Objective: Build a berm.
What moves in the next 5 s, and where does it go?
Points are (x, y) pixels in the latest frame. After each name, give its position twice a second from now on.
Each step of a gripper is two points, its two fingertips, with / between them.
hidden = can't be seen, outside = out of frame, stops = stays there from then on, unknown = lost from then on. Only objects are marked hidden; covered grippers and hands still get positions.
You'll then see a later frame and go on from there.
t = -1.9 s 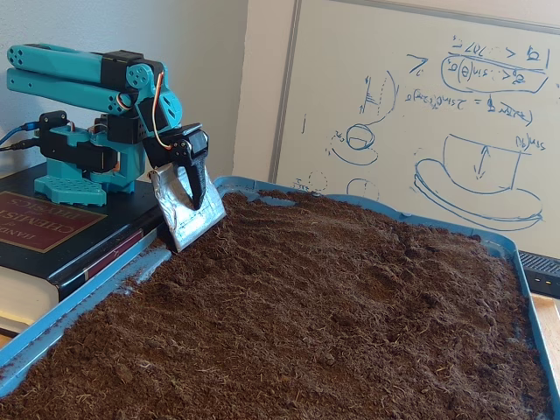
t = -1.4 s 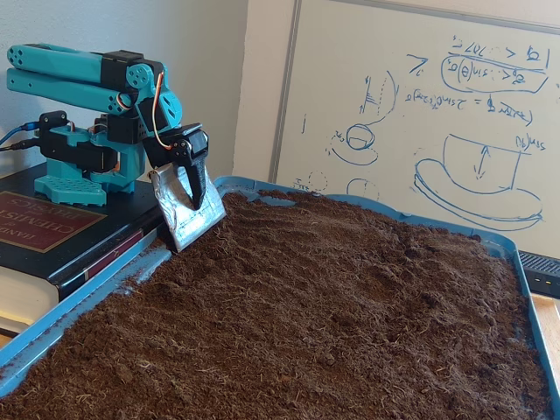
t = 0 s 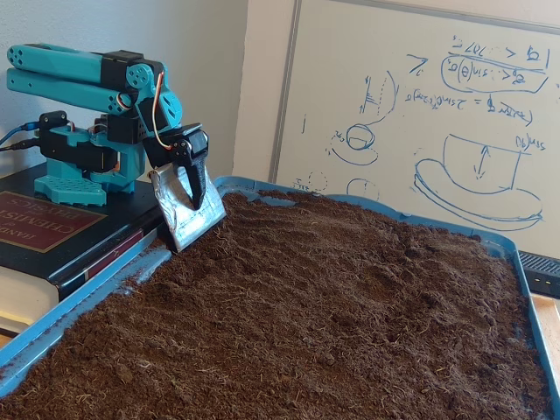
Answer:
silver metal scoop: (186, 206) (186, 203) (205, 185) (206, 171) (223, 170) (243, 182) (254, 191) (271, 192) (288, 192) (300, 160) (252, 178)
black robot gripper: (197, 209)/(186, 213) (197, 207)/(186, 211) (213, 191)/(203, 193) (212, 180)/(202, 179) (229, 180)/(219, 178) (248, 191)/(239, 189) (259, 201)/(251, 198) (276, 203)/(268, 200) (294, 206)/(284, 202) (307, 166)/(297, 167) (260, 184)/(250, 185)

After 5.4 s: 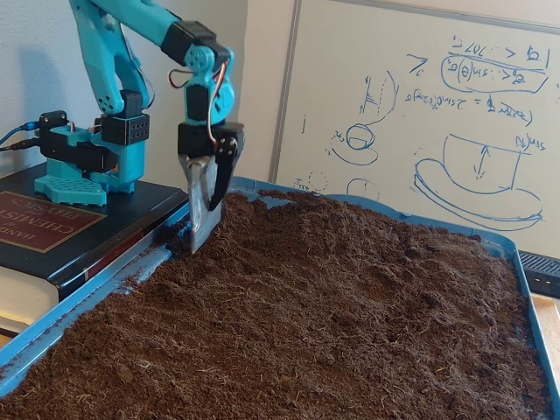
silver metal scoop: (203, 202) (193, 222) (210, 238) (225, 242) (274, 216) (297, 179) (221, 125) (183, 179) (160, 233) (161, 255) (173, 265)
black robot gripper: (211, 210)/(200, 210) (199, 231)/(190, 229) (216, 247)/(207, 245) (235, 252)/(223, 249) (285, 223)/(274, 224) (308, 186)/(297, 188) (231, 137)/(219, 137) (192, 192)/(181, 191) (169, 242)/(159, 241) (171, 263)/(159, 261) (186, 275)/(172, 271)

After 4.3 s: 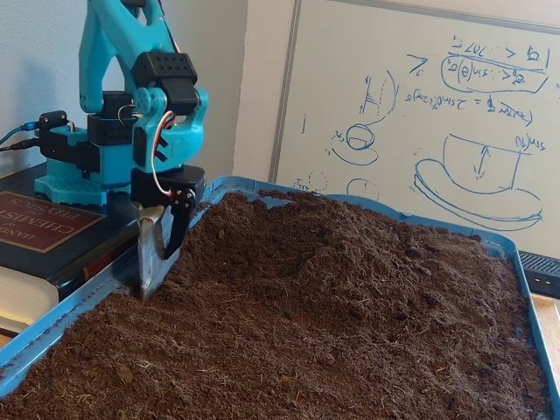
silver metal scoop: (156, 250) (168, 261) (180, 272) (222, 270) (273, 256) (302, 219) (291, 164) (251, 207) (241, 224) (245, 235) (276, 237)
black robot gripper: (165, 258)/(154, 256) (180, 270)/(167, 267) (195, 283)/(179, 278) (241, 280)/(221, 277) (295, 264)/(274, 265) (321, 225)/(302, 228) (299, 174)/(289, 173) (260, 214)/(250, 214) (250, 230)/(241, 230) (254, 240)/(244, 240) (291, 243)/(277, 244)

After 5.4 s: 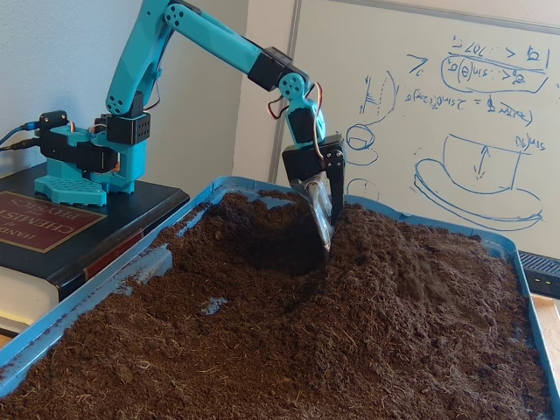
silver metal scoop: (318, 214) (256, 157) (235, 178) (216, 185) (230, 198) (258, 197) (279, 192) (297, 187) (337, 142) (411, 145) (423, 224)
black robot gripper: (333, 226)/(320, 228) (264, 166)/(255, 166) (243, 186)/(235, 186) (222, 190)/(214, 190) (239, 204)/(229, 204) (269, 206)/(257, 206) (293, 200)/(279, 202) (310, 192)/(297, 195) (347, 141)/(337, 147) (423, 143)/(414, 150) (433, 225)/(423, 231)

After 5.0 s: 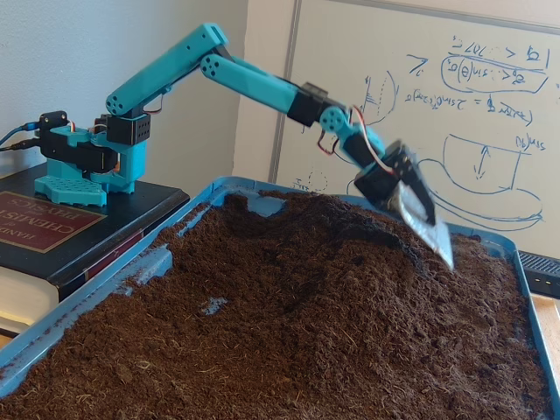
silver metal scoop: (423, 224) (395, 228) (367, 233) (367, 226) (374, 217) (367, 213) (360, 212) (358, 213) (351, 207) (364, 188) (385, 197)
black robot gripper: (433, 225)/(423, 231) (406, 233)/(396, 237) (378, 241)/(368, 243) (378, 232)/(368, 235) (384, 218)/(374, 223) (377, 215)/(367, 219) (370, 217)/(360, 220) (369, 218)/(358, 221) (362, 212)/(352, 215) (376, 192)/(366, 197) (398, 202)/(387, 207)

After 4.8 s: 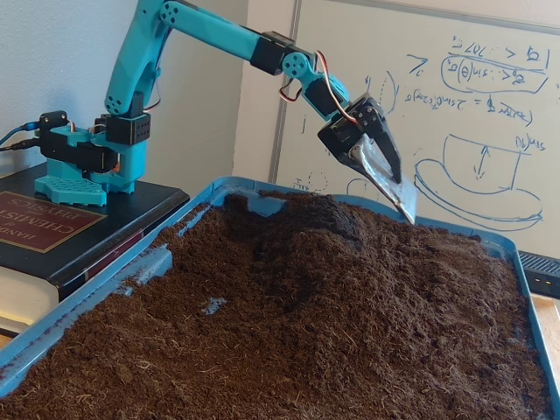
silver metal scoop: (385, 178) (385, 226) (386, 275) (361, 261) (352, 249) (370, 242) (379, 245) (366, 250) (350, 225) (352, 191) (404, 222)
black robot gripper: (398, 183)/(388, 188) (399, 231)/(387, 235) (399, 279)/(387, 283) (373, 269)/(362, 271) (364, 259)/(353, 260) (381, 247)/(370, 250) (390, 248)/(379, 251) (378, 253)/(368, 256) (363, 231)/(352, 234) (368, 201)/(355, 205) (422, 228)/(408, 234)

